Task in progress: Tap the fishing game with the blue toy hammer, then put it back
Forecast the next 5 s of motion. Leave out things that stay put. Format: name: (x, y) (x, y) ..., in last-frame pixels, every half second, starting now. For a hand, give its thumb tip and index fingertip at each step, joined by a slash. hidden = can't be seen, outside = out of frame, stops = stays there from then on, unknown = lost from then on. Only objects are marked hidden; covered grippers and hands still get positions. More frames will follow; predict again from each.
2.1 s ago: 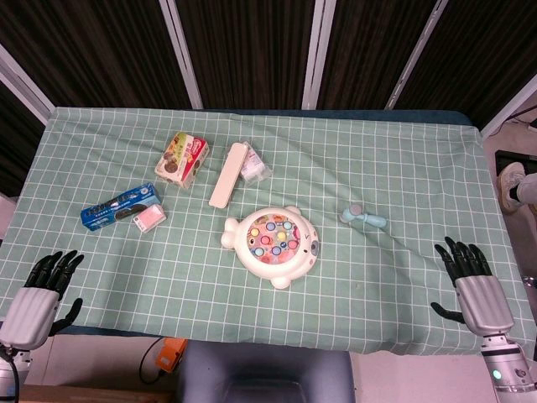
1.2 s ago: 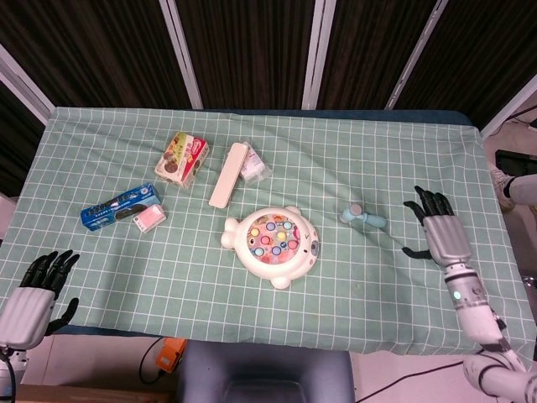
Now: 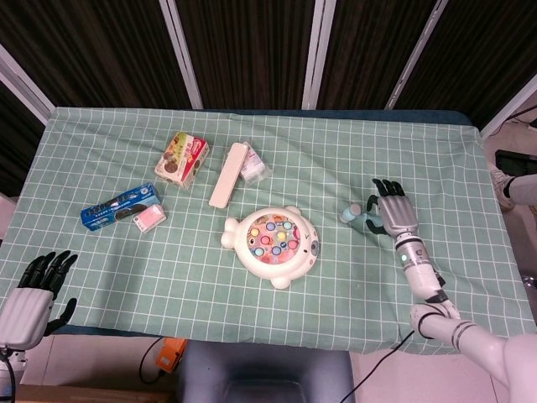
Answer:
blue toy hammer: (362, 217) (362, 217) (363, 217) (364, 216) (366, 215) (367, 213) (369, 211) (368, 207) (333, 219) (306, 234) (305, 234)
right robot hand: (368, 221)/(368, 210) (359, 221)/(362, 209) (358, 220)/(360, 209) (360, 219)/(363, 210) (362, 219)/(365, 209) (364, 218)/(367, 209) (365, 216)/(368, 206) (364, 212)/(367, 200) (333, 224)/(331, 210) (306, 239)/(301, 225) (306, 238)/(300, 226)

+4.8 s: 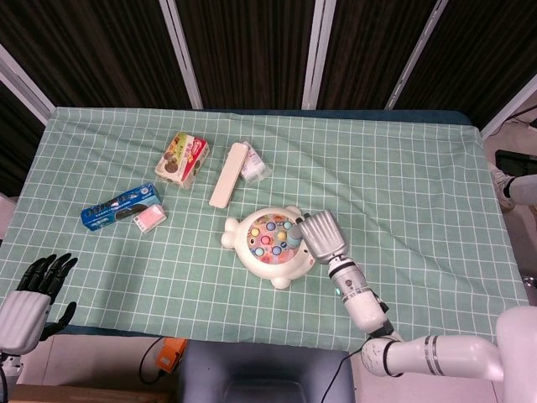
blue toy hammer: (305, 233) (306, 235) (299, 230) (297, 227) (321, 225) (359, 229) (366, 236) (367, 238) (370, 240) stops
right robot hand: (305, 238)/(300, 225) (306, 240)/(301, 227) (300, 234)/(294, 220) (298, 231)/(292, 216) (320, 230)/(318, 215) (356, 235)/(358, 221) (363, 242)/(366, 228) (364, 243)/(367, 229) (366, 245)/(370, 232) (369, 249)/(372, 234) (373, 248)/(374, 233)

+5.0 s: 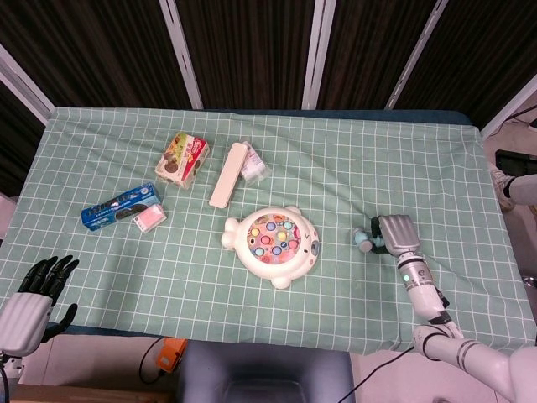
blue toy hammer: (373, 241) (374, 240) (375, 237) (377, 234) (378, 231) (379, 230) (381, 229) (382, 234) (381, 233) (380, 229) (381, 228)
right robot hand: (373, 248)/(374, 233) (373, 248)/(374, 232) (372, 243)/(374, 225) (372, 239)/(375, 221) (373, 235)/(377, 217) (374, 233)/(377, 207) (376, 233)/(379, 205) (383, 242)/(383, 196) (383, 240)/(382, 192) (380, 237)/(381, 190) (381, 236)/(383, 190)

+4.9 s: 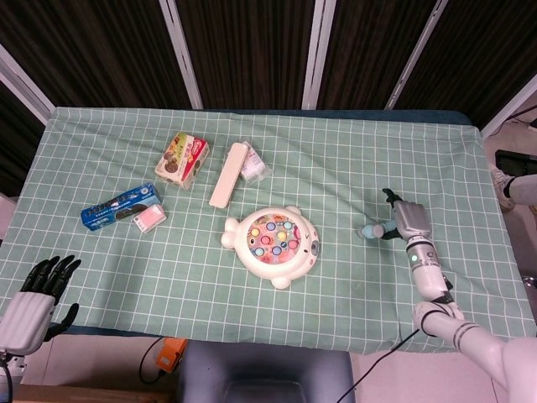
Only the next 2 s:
right robot hand: (382, 237)/(383, 190) (380, 234)/(385, 189) (380, 234)/(385, 189) (385, 258)/(385, 208) (392, 289)/(387, 234)

